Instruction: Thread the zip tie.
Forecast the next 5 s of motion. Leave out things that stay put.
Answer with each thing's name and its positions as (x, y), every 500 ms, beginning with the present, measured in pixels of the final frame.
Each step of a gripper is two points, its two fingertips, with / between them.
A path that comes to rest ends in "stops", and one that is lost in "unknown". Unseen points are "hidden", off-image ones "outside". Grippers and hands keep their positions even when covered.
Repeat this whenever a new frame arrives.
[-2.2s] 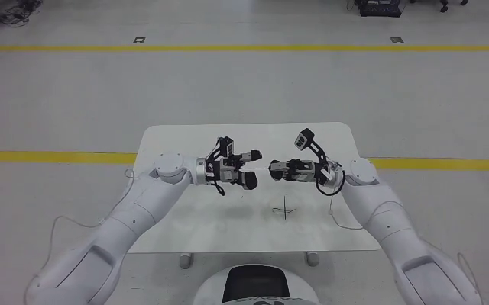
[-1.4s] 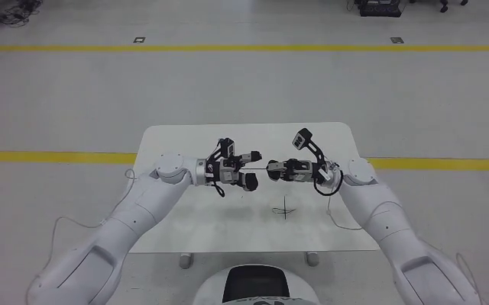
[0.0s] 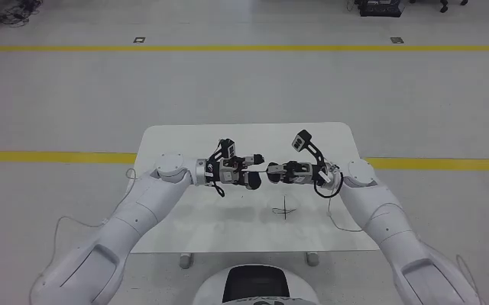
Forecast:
black zip tie: (253, 172) (252, 172) (252, 172) (252, 172) (251, 172) (251, 172) (251, 172) (251, 172) (245, 171) (239, 171) (235, 170)
robot's left gripper: (259, 182)/(260, 157) (261, 180)/(262, 161) (263, 178)/(264, 165) (263, 173)/(263, 170) (263, 174)/(263, 170) (263, 172)/(263, 170) (263, 172)/(263, 171) (263, 172)/(263, 171) (260, 174)/(260, 173) (257, 171)/(257, 171) (247, 169)/(247, 168)
robot's right gripper: (266, 171)/(266, 171) (266, 170)/(266, 171) (266, 170)/(266, 170) (266, 171)/(265, 171) (265, 172)/(265, 172) (264, 172)/(264, 172) (264, 172)/(264, 172) (264, 172)/(264, 172) (283, 156)/(275, 175) (284, 154)/(278, 174) (281, 163)/(288, 173)

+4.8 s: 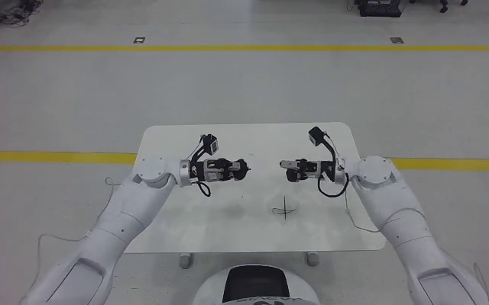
robot's right gripper: (281, 163)/(288, 173) (282, 169)/(294, 171) (282, 186)/(300, 175) (286, 198)/(307, 174) (287, 209)/(305, 182) (289, 219)/(303, 185) (287, 219)/(299, 185) (286, 221)/(296, 186) (284, 216)/(290, 197) (282, 217)/(286, 203) (281, 213)/(284, 204)

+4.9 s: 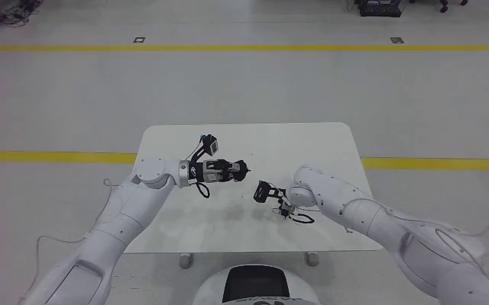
black zip tie: (284, 210) (284, 210) (284, 210) (284, 210) (284, 210) (284, 210) (283, 209) (282, 204) (285, 197) (286, 195) (283, 188)
robot's right gripper: (281, 213)/(284, 204) (281, 212)/(283, 205) (280, 212)/(282, 207) (280, 212)/(282, 207) (280, 210)/(281, 207) (281, 210)/(282, 208) (281, 209)/(281, 208) (278, 204)/(278, 204) (280, 196)/(280, 196) (283, 192)/(283, 192) (280, 187)/(280, 187)

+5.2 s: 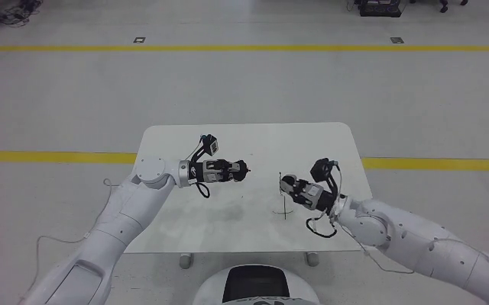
black zip tie: (235, 171) (235, 171) (235, 171) (235, 171) (235, 171) (238, 173) (245, 178) stops
black zip tie: (280, 185) (288, 183) (294, 181) (293, 177) (292, 173) (289, 171) (283, 170) (279, 169) (276, 168) (274, 167) (272, 167)
robot's left gripper: (247, 169)/(247, 168) (247, 169)/(247, 168) (247, 169)/(247, 168) (247, 169)/(247, 168) (247, 169)/(247, 168) (255, 177)/(255, 177) stops
robot's right gripper: (279, 182)/(279, 182) (294, 180)/(295, 180) (294, 180)/(294, 180) (303, 170)/(303, 170) (294, 168)/(294, 168) (292, 167)/(292, 167) (285, 167)/(285, 167) (280, 166)/(280, 166) (278, 165)/(278, 165) (276, 164)/(276, 164) (273, 163)/(273, 163)

